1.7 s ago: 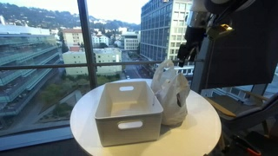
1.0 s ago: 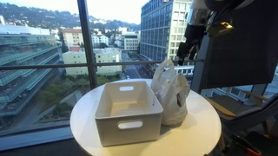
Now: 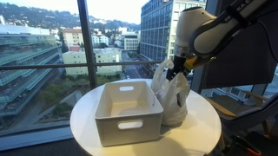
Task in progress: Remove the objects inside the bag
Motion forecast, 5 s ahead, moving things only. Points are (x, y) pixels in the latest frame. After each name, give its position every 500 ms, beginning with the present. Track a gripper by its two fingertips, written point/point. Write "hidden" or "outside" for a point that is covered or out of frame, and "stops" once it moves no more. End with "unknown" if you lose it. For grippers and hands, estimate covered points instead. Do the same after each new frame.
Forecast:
brown plush animal: hidden hidden hidden hidden hidden hidden (158, 78) (143, 70) (139, 92) (125, 109) (119, 110)
gripper: (183, 79)/(172, 84) (181, 81)/(169, 87) (179, 82)/(168, 87) (177, 88)/(168, 91) (173, 88)/(170, 89) (171, 83)/(169, 84) (163, 64)/(162, 65) (145, 52)/(143, 54) (143, 71)/(137, 76) (150, 52)/(137, 59) (169, 55)/(155, 59)

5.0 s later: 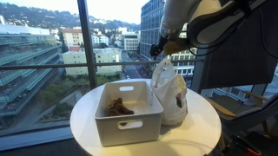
gripper: (169, 55)/(155, 59) (179, 74)/(165, 78) (179, 81)/(167, 87) (175, 86)/(165, 93) (171, 91)/(160, 95) (170, 91)/(159, 95) (173, 98)/(163, 101) (174, 102)/(165, 107) (171, 104)/(166, 107) (168, 101)/(168, 101) (166, 92)/(165, 93)

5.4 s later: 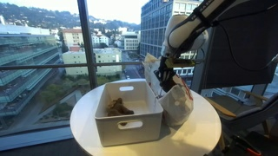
dark bowl-shaped plush toy: (172, 88) (168, 79) (162, 71) (150, 92) (141, 103) (137, 111) (135, 116) stops
gripper: (162, 86)/(161, 86) (156, 73)/(155, 73) (149, 64)/(148, 63) (139, 91)/(138, 91) (134, 107)/(133, 108) (132, 102)/(128, 107) (131, 76)/(122, 82) (149, 64)/(138, 67) (167, 73)/(155, 76) (168, 84)/(156, 88) (171, 88)/(160, 93)

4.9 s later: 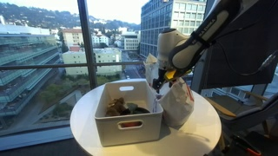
purple checkered cloth: hidden hidden hidden hidden hidden (170, 108) (168, 101) (166, 91) (156, 78) (132, 60) (128, 67)
gripper: (170, 88)/(159, 93) (176, 92)/(165, 97) (175, 100)/(164, 104) (172, 105)/(164, 107) (167, 106)/(165, 107) (165, 101)/(163, 101) (166, 92)/(164, 92) (166, 80)/(164, 81) (154, 59)/(152, 59) (130, 29)/(128, 29) (120, 33)/(118, 34)

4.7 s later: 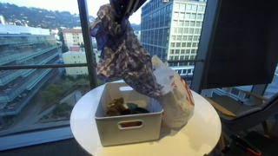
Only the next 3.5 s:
purple checkered cloth: (124, 55) (131, 73) (137, 91) (142, 105) (142, 107) (140, 107) (136, 107) (136, 107)
gripper: (121, 21)/(118, 22) (127, 45)/(125, 46) (144, 80)/(142, 81) (144, 100)/(143, 102) (142, 104)/(139, 109) (132, 94)/(123, 106) (123, 68)/(111, 81) (132, 44)/(116, 54)

